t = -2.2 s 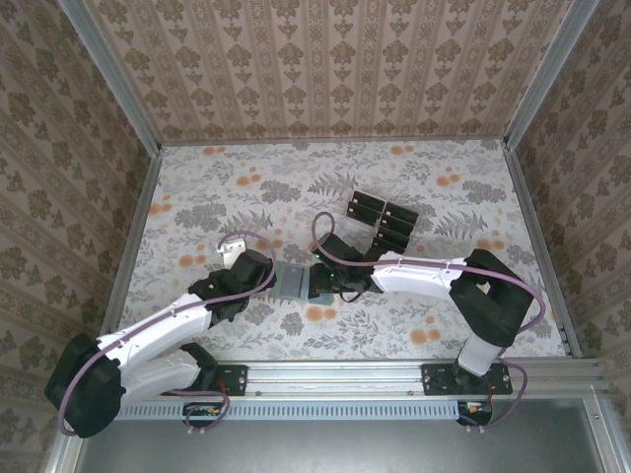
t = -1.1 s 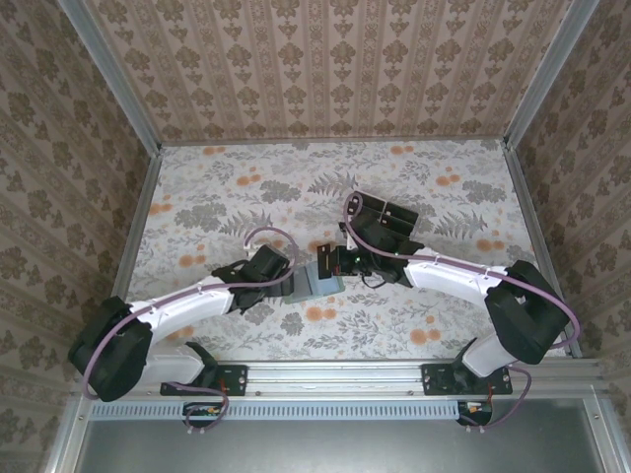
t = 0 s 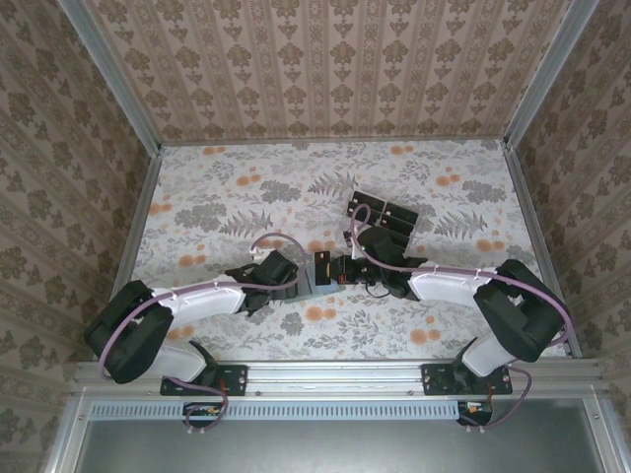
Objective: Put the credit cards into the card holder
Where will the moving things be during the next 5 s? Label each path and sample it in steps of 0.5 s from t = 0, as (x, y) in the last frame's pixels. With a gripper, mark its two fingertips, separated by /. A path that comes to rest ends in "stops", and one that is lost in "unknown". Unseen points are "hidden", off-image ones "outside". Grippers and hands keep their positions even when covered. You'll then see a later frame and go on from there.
black credit card: (322, 268) (320, 270) (317, 270) (316, 273) (316, 276) (316, 279) (314, 282) stops
robot's right gripper: (328, 269)/(328, 269) (326, 271)/(326, 271) (324, 271)/(324, 271) (323, 274)/(323, 274) (323, 278)/(323, 278) (323, 282)/(323, 282) (322, 285)/(322, 285) stops

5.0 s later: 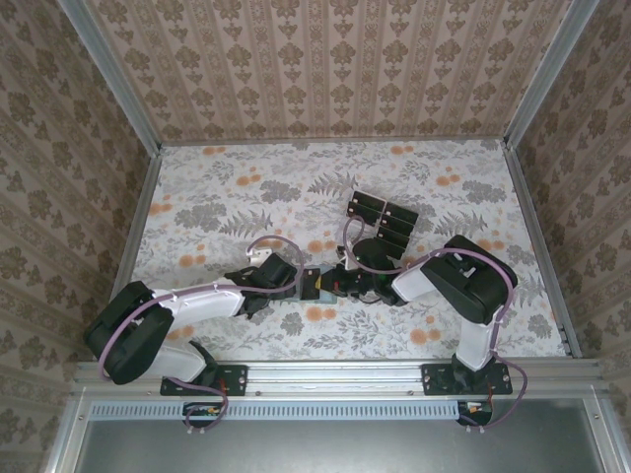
robot's left gripper: (250, 283)/(284, 279) (251, 284)/(285, 280) (250, 285)/(284, 281) (250, 285)/(284, 281) (250, 285)/(284, 282) (250, 286)/(284, 282) (237, 288)/(272, 283) stops
robot's right gripper: (317, 286)/(317, 286) (316, 285)/(316, 285) (320, 281)/(320, 281) (320, 281)/(320, 281) (317, 283)/(317, 283) (313, 284)/(313, 284) (312, 282)/(321, 284) (313, 281)/(319, 282) (306, 283)/(311, 284) (300, 281)/(307, 282) (308, 278)/(318, 278)

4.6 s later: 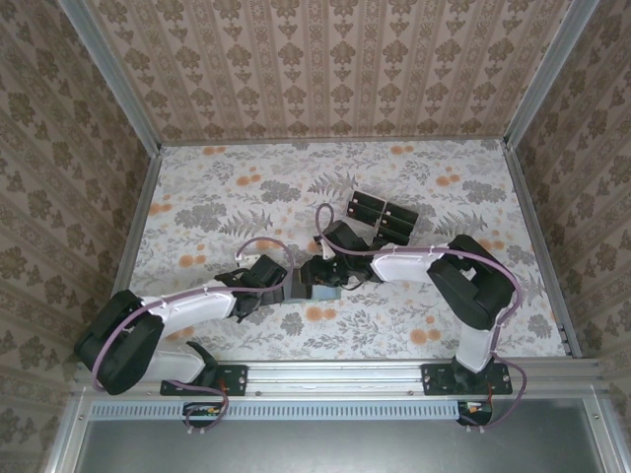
robot's right gripper: (302, 279)/(310, 280) (307, 278)/(317, 278) (301, 275)/(311, 275) (295, 274)/(304, 275) (292, 276)/(302, 277) (298, 282)/(310, 283) (298, 284)/(310, 285) (296, 284)/(306, 285) (289, 287)/(300, 287) (293, 284)/(304, 285) (297, 290)/(309, 290)

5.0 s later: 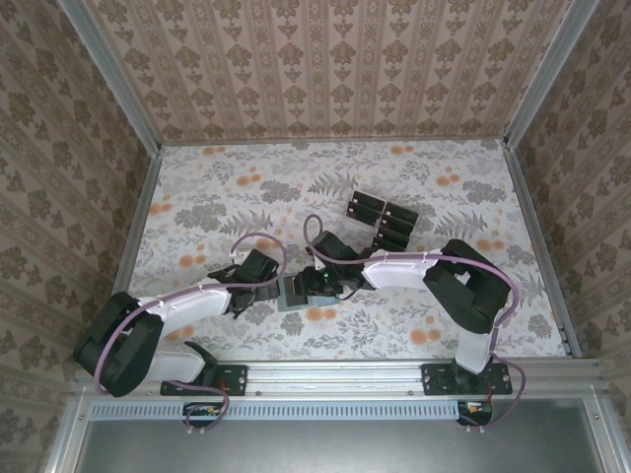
robot's left gripper: (234, 288)/(268, 283) (234, 287)/(268, 282) (234, 287)/(268, 282) (234, 287)/(268, 282) (226, 285)/(260, 279) (224, 278)/(259, 269) (235, 287)/(269, 278) (237, 290)/(270, 282) (238, 290)/(272, 282) (247, 291)/(280, 286) (257, 290)/(291, 291)
robot's right gripper: (297, 290)/(309, 290) (297, 291)/(309, 292) (290, 292)/(302, 292) (287, 293)/(301, 293) (293, 287)/(307, 286) (312, 270)/(327, 266) (312, 275)/(326, 270) (309, 279)/(323, 273) (310, 284)/(324, 278) (301, 281)/(315, 280) (297, 281)/(310, 281)

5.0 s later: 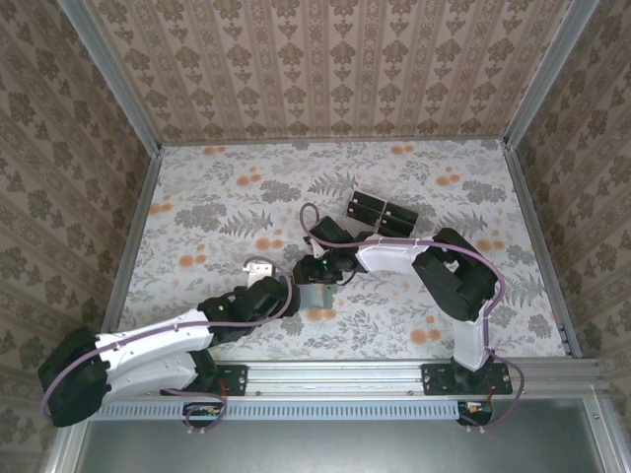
robot's left gripper: (257, 290)/(292, 291) (266, 287)/(300, 291) (263, 288)/(298, 292) (260, 292)/(295, 294) (259, 292)/(294, 294) (259, 293)/(293, 294) (259, 293)/(293, 294) (258, 292)/(293, 294) (258, 292)/(293, 294) (257, 291)/(291, 293) (244, 286)/(279, 284)
robot's right gripper: (297, 281)/(310, 281) (296, 281)/(309, 281) (296, 281)/(309, 281) (303, 275)/(316, 276) (304, 282)/(317, 284) (300, 282)/(313, 284) (298, 284)/(311, 286) (299, 285)/(312, 287) (299, 287)/(312, 289) (295, 284)/(308, 287) (282, 273)/(295, 276)

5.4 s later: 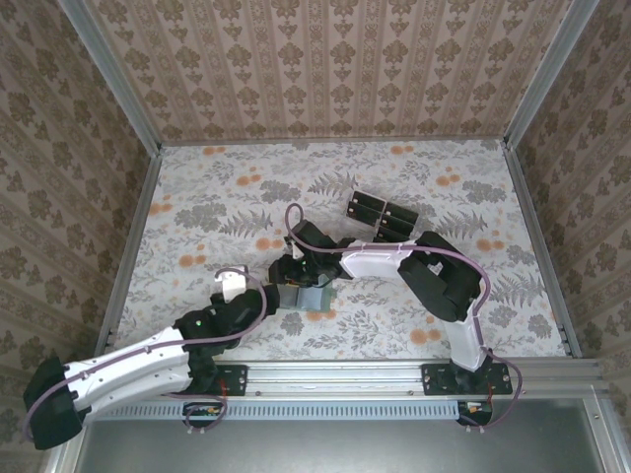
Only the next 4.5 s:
black credit card: (387, 248) (387, 248) (387, 248) hidden (387, 248) (386, 248) (382, 246) (377, 246) (374, 246) (371, 244)
robot's right gripper: (272, 279)/(285, 281) (279, 283)/(292, 285) (295, 296)/(308, 296) (304, 289)/(316, 289) (344, 226)/(359, 224) (384, 243)/(397, 235) (386, 245)/(396, 239) (388, 247)/(393, 244) (385, 243)/(386, 242) (376, 241)/(376, 241)

